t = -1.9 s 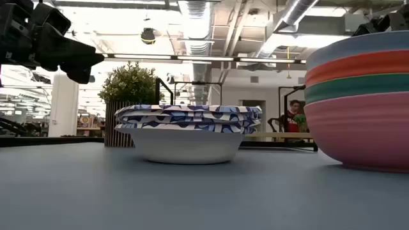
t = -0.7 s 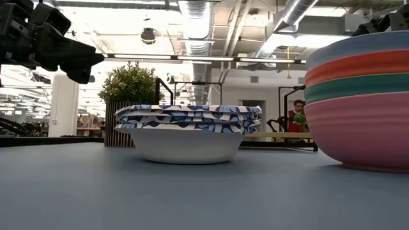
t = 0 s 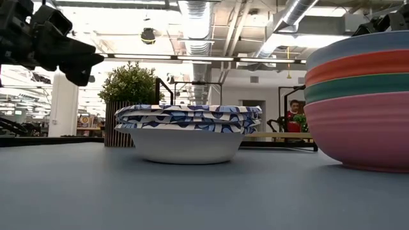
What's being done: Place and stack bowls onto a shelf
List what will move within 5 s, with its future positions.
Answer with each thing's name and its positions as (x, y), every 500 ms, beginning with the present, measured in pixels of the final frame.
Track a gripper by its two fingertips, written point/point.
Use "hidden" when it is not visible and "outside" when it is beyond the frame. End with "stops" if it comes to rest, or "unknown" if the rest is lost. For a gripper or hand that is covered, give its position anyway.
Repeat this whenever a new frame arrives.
blue bowl: (378, 80) (378, 80) (378, 80) (378, 80) (378, 80) (378, 80) (378, 80) (378, 80) (378, 76) (355, 75) (316, 77)
robot's left gripper: (104, 60)/(98, 52) (110, 70)/(109, 60) (113, 51)/(112, 41) outside outside outside outside outside outside outside outside
robot's right gripper: (318, 64)/(317, 66) (318, 64)/(317, 66) (318, 60)/(317, 63) outside/(333, 2) (338, 19)/(337, 23) (348, 35)/(338, 49) (337, 81)/(324, 87) (337, 86)/(328, 90) (335, 89)/(334, 89) (329, 70)/(328, 70) (290, 37)/(289, 37)

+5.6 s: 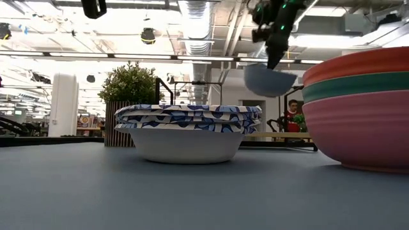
blue bowl: (270, 80) (269, 111) (271, 118) stops
orange bowl: (376, 94) (376, 94) (376, 94) (376, 94) (376, 94) (376, 94) (376, 94) (376, 94) (376, 94) (377, 91) (379, 85)
robot's left gripper: outside outside outside outside outside outside outside outside (129, 0)/outside stops
robot's right gripper: (266, 76)/(266, 76) (267, 106)/(267, 106) (270, 111)/(270, 111) (272, 110)/(272, 111) (264, 78)/(266, 80) (277, 1)/(273, 14) (331, 5)/(320, 21) (344, 92)/(332, 100) (340, 108)/(334, 111) (331, 97)/(330, 98) (339, 91)/(337, 93)

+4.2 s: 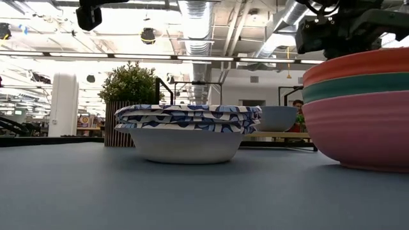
orange bowl: (376, 94) (378, 88) (380, 83) (380, 77) (381, 78) (381, 89) (380, 93) (380, 93) (372, 92) (333, 84) (294, 75)
green bowl: (376, 114) (378, 110) (380, 106) (381, 105) (382, 107) (382, 113) stops
robot's right gripper: (337, 109)/(336, 109) (337, 92)/(336, 93) (339, 91)/(336, 93) (342, 90)/(339, 92) (344, 89)/(341, 92) (348, 87)/(342, 92) (344, 79)/(338, 84) (338, 84)/(334, 87) (342, 88)/(342, 89) (315, 44)/(315, 44) (280, 49)/(280, 49)

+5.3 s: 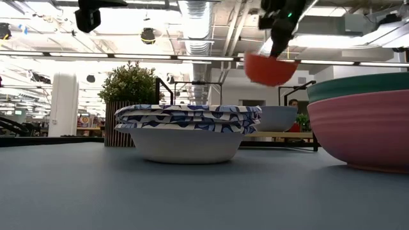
orange bowl: (271, 70) (272, 84) (273, 99) (274, 111) stops
green bowl: (380, 114) (380, 114) (380, 114) (380, 114) (380, 114) (380, 114) (380, 114) (380, 114) (380, 114) (378, 108) (367, 77)
robot's left gripper: (128, 5)/outside (128, 5)/outside (127, 9)/outside (126, 10)/outside (126, 10)/outside (126, 10)/outside (126, 10)/outside (126, 10)/outside (127, 13)/(128, 2) stops
robot's right gripper: (269, 64)/(269, 64) (271, 88)/(271, 88) (269, 98)/(269, 98) (272, 98)/(272, 98) (270, 88)/(271, 88) (273, 98)/(273, 98) (273, 91)/(274, 91) (287, 37)/(287, 39) (353, 58)/(349, 66) (344, 103)/(336, 106) (342, 109)/(341, 110)

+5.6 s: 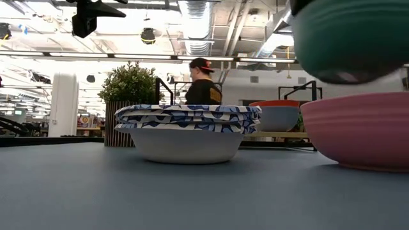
green bowl: (355, 40) (274, 56) (268, 92) (271, 99) (279, 106) stops
robot's left gripper: (126, 16)/(127, 5) (126, 16)/(127, 5) (126, 16)/(128, 6) (125, 20)/(127, 10) (125, 20)/(127, 10) (125, 20)/(127, 10) (125, 21)/(126, 11) (124, 19)/(125, 8) (124, 19)/(125, 9) (124, 20)/(126, 9) (120, 27)/(122, 17)
robot's right gripper: (323, 59)/(323, 60) (272, 55)/(272, 55) (268, 86)/(268, 86) (273, 95)/(273, 95) (278, 99)/(278, 99) (268, 93)/(268, 93) (255, 70)/(257, 71) (251, 46)/(253, 48) (269, 10)/(269, 20) (281, 39)/(284, 40) (277, 78)/(277, 80)

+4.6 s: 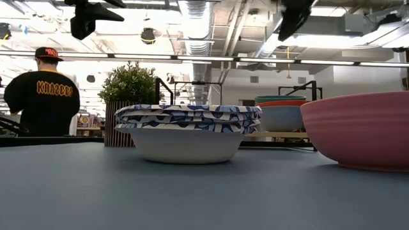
blue bowl: (281, 118) (281, 118) (280, 118) (279, 118) (269, 118) stops
orange bowl: (281, 113) (281, 113) (280, 113) (279, 113) (269, 113) stops
green bowl: (281, 109) (281, 109) (280, 109) (279, 109) (268, 108) stops
pink bowl: (375, 131) (375, 131) (375, 131) (375, 131) (375, 131) (375, 131) (375, 131) (375, 131) (370, 128) (329, 107) (288, 86)
robot's left gripper: (124, 20)/(126, 9) (120, 27)/(122, 18) (117, 31)/(120, 22) (117, 31)/(119, 21) (115, 33)/(118, 23) stops
robot's right gripper: (277, 45)/(280, 46) (275, 79)/(276, 81) (272, 97)/(273, 99) (269, 106)/(269, 107) (266, 105)/(266, 105) (257, 80)/(259, 82) (309, 49)/(309, 59) (351, 94)/(349, 102) (365, 126)/(361, 129) (347, 95)/(346, 95) (270, 50)/(270, 50)

